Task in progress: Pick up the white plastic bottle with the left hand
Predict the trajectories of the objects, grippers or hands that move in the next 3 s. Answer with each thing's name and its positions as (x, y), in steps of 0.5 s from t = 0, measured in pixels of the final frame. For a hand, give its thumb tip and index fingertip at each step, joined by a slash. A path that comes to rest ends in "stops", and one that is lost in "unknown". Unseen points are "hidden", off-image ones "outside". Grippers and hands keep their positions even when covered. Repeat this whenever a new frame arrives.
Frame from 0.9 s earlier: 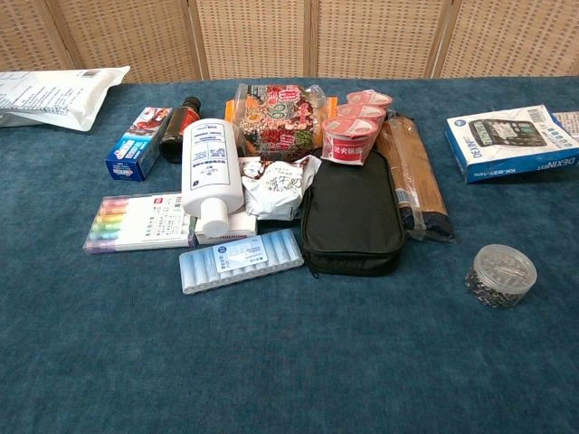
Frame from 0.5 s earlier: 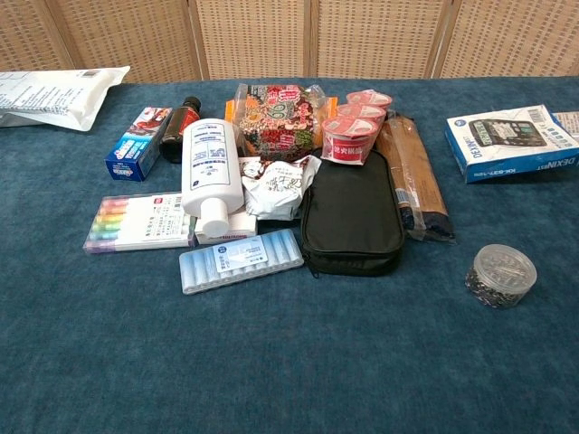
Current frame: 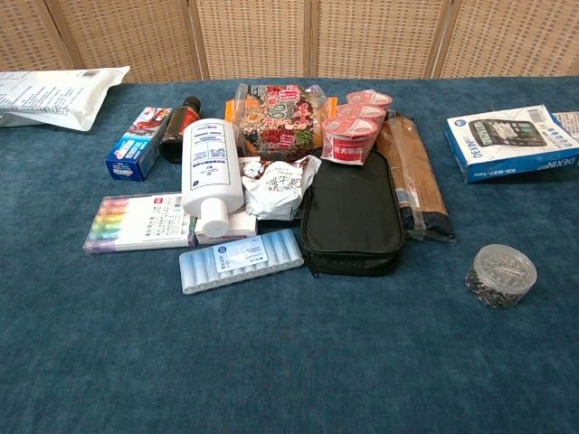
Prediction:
white plastic bottle: (212, 174) (212, 174) (212, 174) (212, 174) (215, 172) (202, 154) (177, 89)
long blue carton: (139, 144) (139, 144) (139, 144) (139, 144) (141, 144) (130, 143) (125, 143)
dark bottle with red label: (181, 130) (181, 130) (181, 130) (181, 130) (181, 130) (173, 129) (169, 131)
left robot hand: outside (39, 175)/(98, 72) (104, 187)/(167, 98) (156, 193)/(220, 116) (187, 196)/(240, 148) (193, 172)/(219, 137) (173, 111)/(185, 66)

